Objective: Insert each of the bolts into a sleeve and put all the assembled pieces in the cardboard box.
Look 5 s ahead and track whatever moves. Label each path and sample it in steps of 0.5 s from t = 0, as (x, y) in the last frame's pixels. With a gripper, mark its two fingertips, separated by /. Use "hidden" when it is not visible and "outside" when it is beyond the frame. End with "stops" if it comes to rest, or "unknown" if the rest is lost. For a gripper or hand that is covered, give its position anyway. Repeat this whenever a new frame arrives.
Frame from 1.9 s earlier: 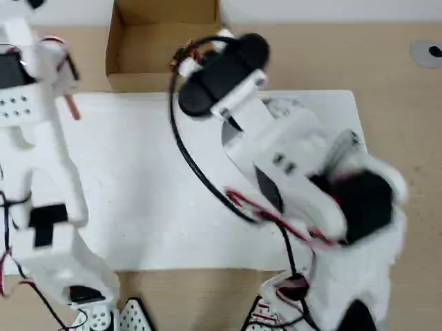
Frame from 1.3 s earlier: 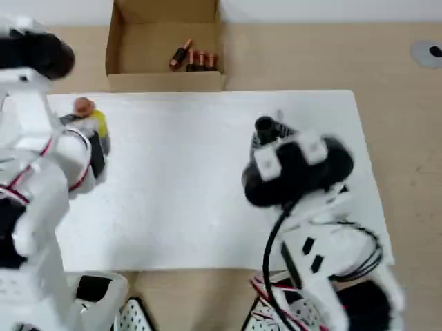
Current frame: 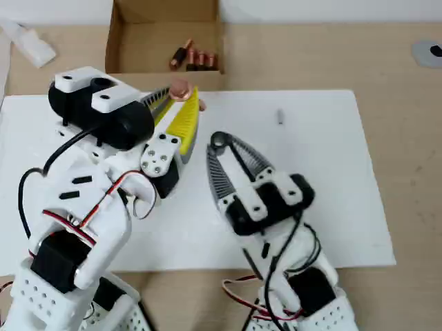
copper bolt: (188, 96) (199, 118) (199, 125) (211, 124) (212, 124) (212, 124) (211, 128) (210, 129) (211, 115) (213, 100) (213, 92)
black sleeve: (219, 142) (212, 146) (212, 146) hidden hidden hidden hidden hidden hidden hidden (213, 102)
left gripper: (173, 88)/(195, 88) (186, 108)/(207, 111) (187, 114)/(208, 119) (202, 117)/(220, 123) (202, 118)/(219, 123) (202, 118)/(219, 123) (202, 122)/(218, 127) (194, 129)/(210, 134) (154, 134)/(177, 137) (114, 140)/(143, 140) (89, 142)/(120, 141)
right gripper: (210, 146)/(228, 137) (204, 150)/(220, 140) (204, 150)/(220, 140) (204, 150)/(220, 140) (203, 150)/(219, 140) (203, 150)/(219, 140) (203, 150)/(219, 140) (203, 146)/(219, 137) (203, 128)/(220, 121) (203, 110)/(221, 104) (201, 91)/(219, 87)

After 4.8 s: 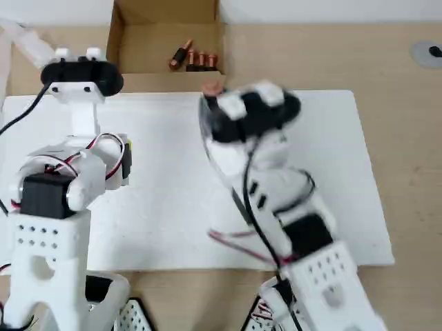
copper bolt: (213, 92) hidden hidden hidden hidden hidden hidden (200, 69) stops
left gripper: (90, 143)/(123, 141) (87, 141)/(116, 140) (85, 140)/(109, 139) (84, 142)/(107, 141) (84, 144)/(104, 142) (84, 148)/(95, 146) (87, 153)/(95, 151) (83, 157)/(90, 156) (92, 173)/(99, 172) (92, 178)/(99, 177) (97, 190)/(104, 188)
right gripper: (203, 99)/(222, 94) (198, 80)/(215, 76) (194, 61)/(208, 57) (191, 63)/(205, 59) (189, 64)/(207, 60) (185, 65)/(210, 59) (204, 69)/(227, 62) (269, 93)/(291, 86) (278, 160)/(297, 156) (271, 183)/(283, 181) (265, 201)/(275, 198)

